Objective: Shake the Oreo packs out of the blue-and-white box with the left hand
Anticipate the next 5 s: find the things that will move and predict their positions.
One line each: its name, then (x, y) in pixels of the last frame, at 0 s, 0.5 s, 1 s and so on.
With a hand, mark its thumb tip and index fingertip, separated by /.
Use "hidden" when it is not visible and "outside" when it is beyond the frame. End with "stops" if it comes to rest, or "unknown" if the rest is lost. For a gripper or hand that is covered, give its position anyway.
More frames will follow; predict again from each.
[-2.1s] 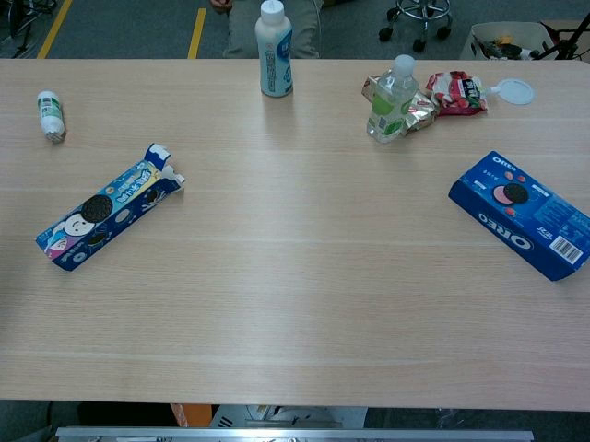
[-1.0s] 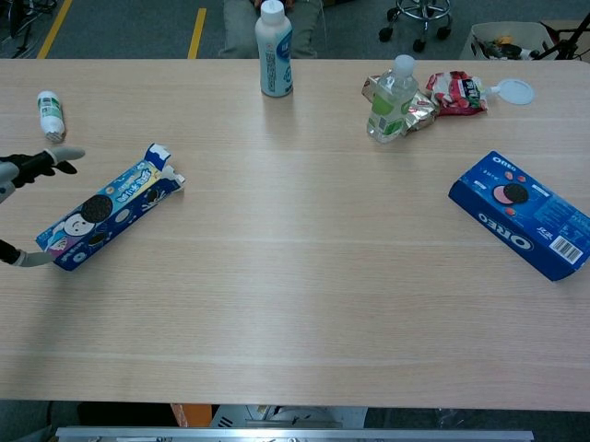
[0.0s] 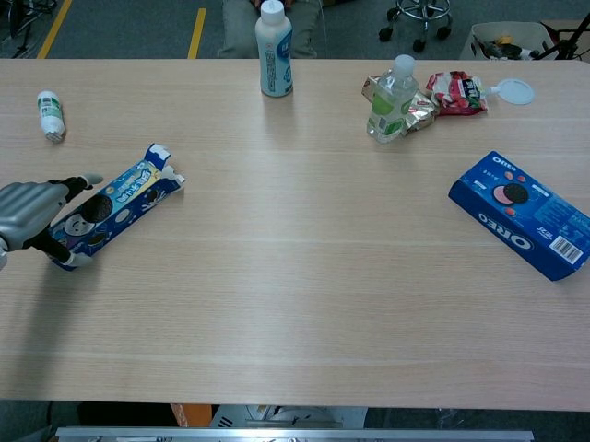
long blue-and-white Oreo box: (111, 208) (111, 205) (109, 201) (110, 183) (124, 169) (136, 166) (132, 160) (110, 155) (128, 133) (158, 142) (180, 149)
small blue Oreo pack: hidden hidden hidden hidden hidden (248, 199) (263, 197) (263, 197) (263, 197) (263, 197) (266, 188)
left robot hand: (91, 260)/(102, 179) (69, 242)/(78, 162) (60, 237)/(65, 187) (56, 210)/(64, 167) (60, 182)/(81, 140) (65, 167)/(96, 127) (55, 158)/(90, 121) (57, 160)/(98, 127) (79, 144)/(112, 104) (118, 160)/(141, 110) (135, 161)/(151, 107)

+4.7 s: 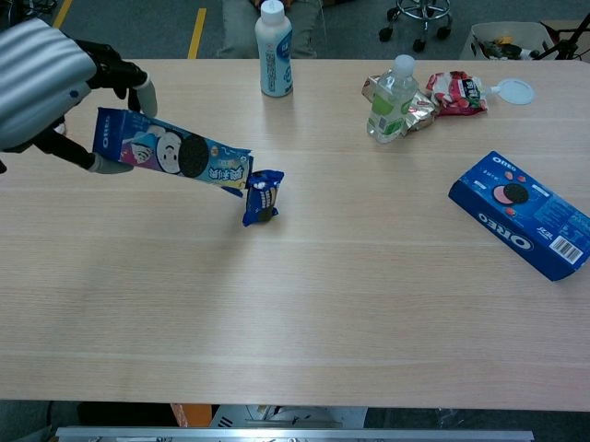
long blue-and-white Oreo box: (171, 150) (186, 148) (200, 150) (205, 159) (180, 172) (141, 162) (136, 147) (137, 151) (129, 114) (111, 79) (111, 79)
small blue Oreo pack: (263, 197) (268, 182) (271, 172) stops
small blue Oreo pack: hidden hidden hidden hidden hidden hidden hidden hidden (195, 148) (192, 130) (189, 126)
left robot hand: (132, 167)/(151, 115) (138, 157)/(151, 102) (141, 149)/(149, 96) (139, 147)/(147, 105) (126, 158)/(136, 120) (104, 157)/(114, 113) (102, 149)/(112, 107) (103, 160)/(115, 123) (90, 122)/(96, 78) (69, 89)/(69, 41) (66, 89)/(65, 38)

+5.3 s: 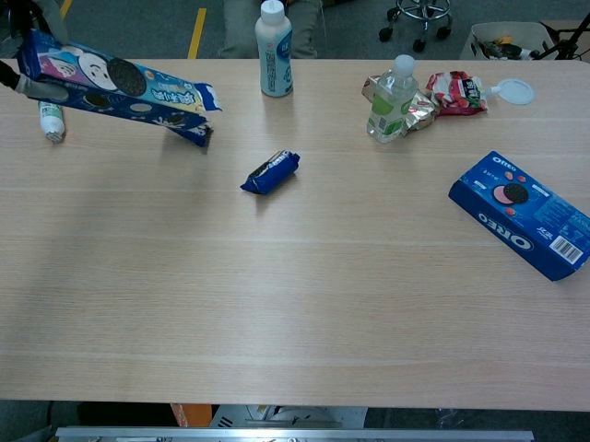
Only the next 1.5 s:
long blue-and-white Oreo box: (115, 85) (146, 133) (152, 166) (165, 206)
small blue Oreo pack: (186, 126) (166, 122) stops
left robot hand: (67, 95)/(65, 42) (91, 141)/(92, 93) (102, 174)/(103, 129) (101, 193)/(118, 125)

